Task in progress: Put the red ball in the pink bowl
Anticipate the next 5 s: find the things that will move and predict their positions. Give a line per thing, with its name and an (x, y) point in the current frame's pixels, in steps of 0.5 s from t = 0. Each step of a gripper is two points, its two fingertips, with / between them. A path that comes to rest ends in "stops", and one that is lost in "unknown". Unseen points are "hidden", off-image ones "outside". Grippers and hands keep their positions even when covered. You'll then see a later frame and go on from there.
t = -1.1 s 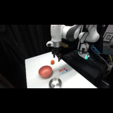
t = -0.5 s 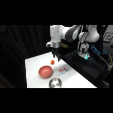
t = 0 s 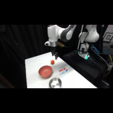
red ball: (53, 62) (53, 62) (53, 62) (53, 62) (53, 62) (53, 62) (52, 62) (52, 62) (52, 62) (51, 59) (50, 57)
gripper: (53, 56)/(56, 59) (52, 55)/(54, 58) (52, 56)/(53, 59) (53, 57)/(54, 61) (53, 59)/(54, 62) (53, 60)/(54, 63) (52, 60)/(53, 63) (51, 61)/(52, 62) (51, 62)/(51, 62) (51, 59)/(51, 60) (50, 57)/(50, 57)

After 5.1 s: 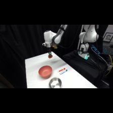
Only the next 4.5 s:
red ball: (50, 56) (50, 56) (48, 57) (46, 59) (45, 63) (46, 66) (47, 70) (47, 73) stops
gripper: (50, 57)/(50, 57) (50, 56)/(50, 56) (48, 57)/(49, 58) (46, 59)/(46, 60) (45, 63)/(45, 64) (45, 67)/(45, 68) (45, 69)/(46, 71) (44, 68)/(46, 72) (44, 65)/(46, 70) (43, 61)/(45, 65)

